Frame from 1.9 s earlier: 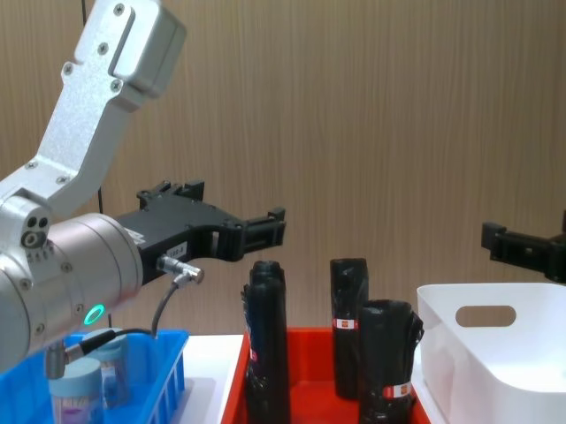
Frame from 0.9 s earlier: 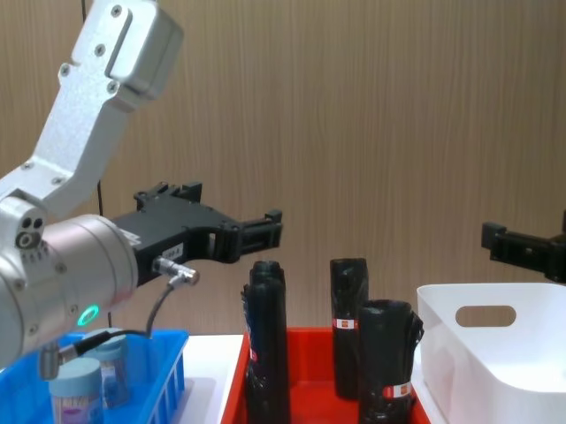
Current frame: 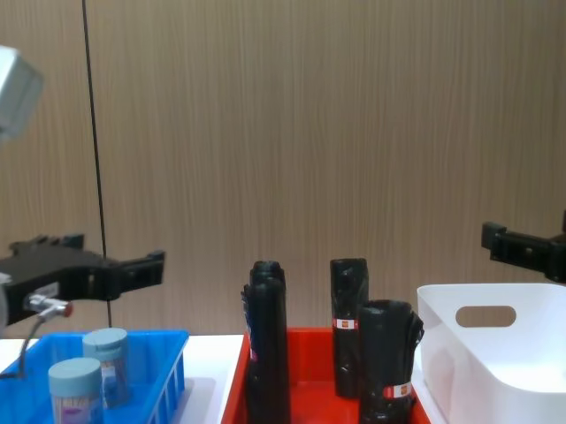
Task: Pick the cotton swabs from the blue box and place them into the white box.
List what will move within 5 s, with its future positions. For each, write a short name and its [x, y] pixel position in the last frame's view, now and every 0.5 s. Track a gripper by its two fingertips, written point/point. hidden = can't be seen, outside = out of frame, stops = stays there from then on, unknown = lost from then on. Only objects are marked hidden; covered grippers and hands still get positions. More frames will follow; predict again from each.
clear jar with blue lid: [78, 404] [78, 404] [78, 404] [78, 404] [78, 404] [84, 404] [83, 403] [82, 402] [102, 362] [121, 322] [146, 288]
left gripper: [157, 268]/[74, 248] [117, 301]/[37, 289] [99, 334]/[22, 325] [85, 360]/[11, 353] [102, 365]/[31, 362] [124, 369]/[55, 367] [115, 373]/[61, 369] [106, 376]/[68, 372] [124, 337]/[85, 333] [142, 298]/[102, 294] [164, 263]/[123, 259]

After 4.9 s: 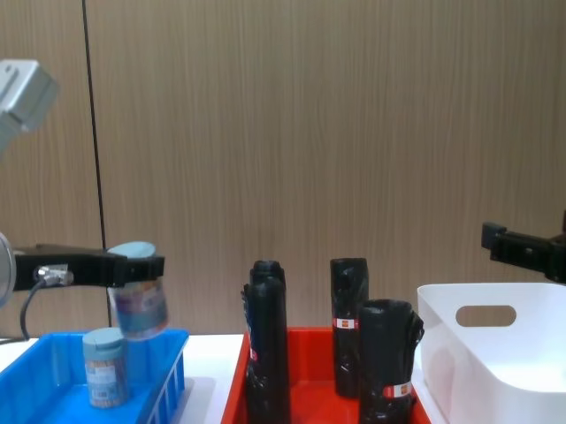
clear jar with blue lid: [136, 291] [185, 278] [234, 269] [284, 275] [306, 277] [312, 277] stops
left gripper: [157, 267]/[115, 262] [196, 250]/[157, 248] [236, 236]/[200, 237] [280, 238]/[248, 240] [300, 238]/[270, 242] [306, 238]/[277, 241] stops
right gripper: [491, 236]/[564, 223] [491, 236]/[564, 223] [491, 236]/[564, 223] [491, 236]/[564, 223] [491, 236]/[564, 223] [479, 236]/[556, 221] [445, 241]/[514, 221] [409, 248]/[465, 223] [380, 259]/[425, 233] [362, 274]/[401, 249] [348, 287]/[383, 262]

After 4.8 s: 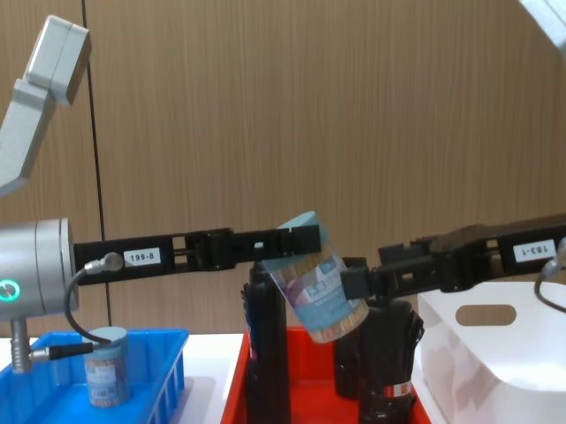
clear jar with blue lid: [315, 277] [315, 277] [315, 277] [315, 277] [314, 276] [313, 273] [338, 270] [395, 262] [463, 257] [503, 281] [506, 333]
right gripper: [353, 284]/[390, 258] [340, 293]/[372, 267] [324, 301]/[356, 275] [309, 305]/[345, 279] [303, 304]/[337, 280] [305, 299]/[327, 281] [329, 295]/[350, 280] [387, 286]/[412, 273] [454, 279]/[483, 268] [496, 288]/[529, 276] [506, 302]/[546, 286]

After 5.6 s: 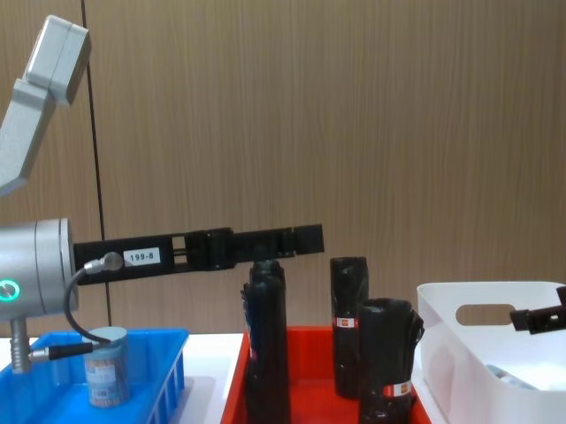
left gripper: [311, 238]/[269, 242] [314, 252]/[264, 247] [317, 266]/[259, 253] [315, 272]/[251, 253] [304, 262]/[233, 238] [289, 242]/[211, 213] [281, 230]/[200, 200] [278, 226]/[196, 196] stops
right gripper: [517, 320]/[564, 299] [502, 304]/[558, 283] [487, 289]/[550, 268] [481, 265]/[553, 246] [489, 240]/[564, 227] [491, 236]/[564, 223] [491, 236]/[564, 223] [488, 240]/[564, 226] [470, 256]/[547, 242] [436, 286]/[512, 270] [400, 315]/[480, 299]

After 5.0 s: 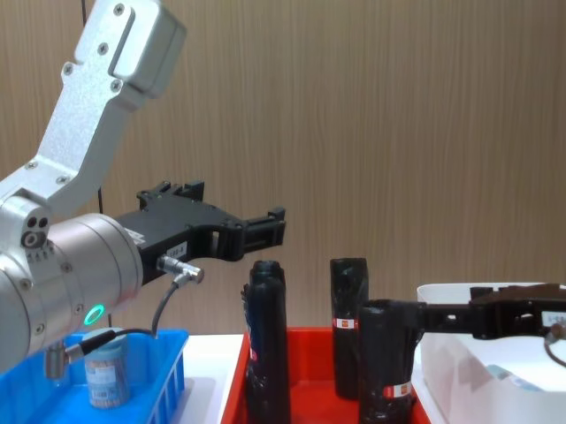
black garbage bag roll: [387, 375] [387, 375] [387, 375] [387, 375] [387, 372] [387, 368] [401, 322] [418, 266] [466, 201] [506, 210] [523, 252]
right gripper: [400, 315]/[480, 299] [379, 322]/[452, 304] [365, 326]/[428, 307] [357, 330]/[413, 309] [357, 330]/[402, 311] [362, 327]/[392, 312] [383, 274]/[410, 262] [407, 209]/[434, 200] [459, 143]/[486, 133] [497, 155]/[524, 146] [510, 199]/[538, 190]

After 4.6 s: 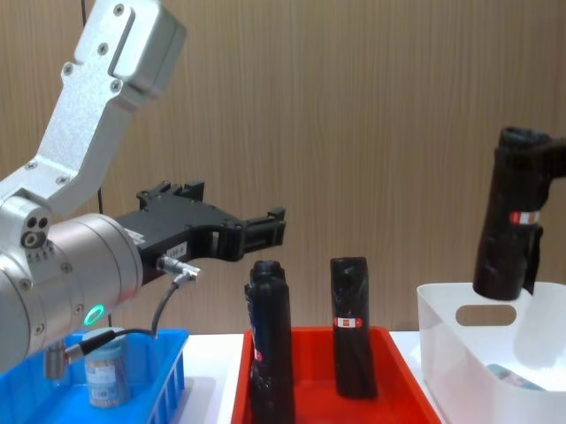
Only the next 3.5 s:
clear jar with blue lid: [512, 394] [512, 394] [526, 386] [537, 378] stops
black garbage bag roll: [513, 214] [525, 261] [532, 341] [537, 405] stops
right gripper: [504, 160]/[531, 150] [512, 209]/[540, 200] [508, 218]/[555, 206] [505, 224]/[564, 209] [499, 230]/[564, 214] [494, 235]/[564, 219] stops

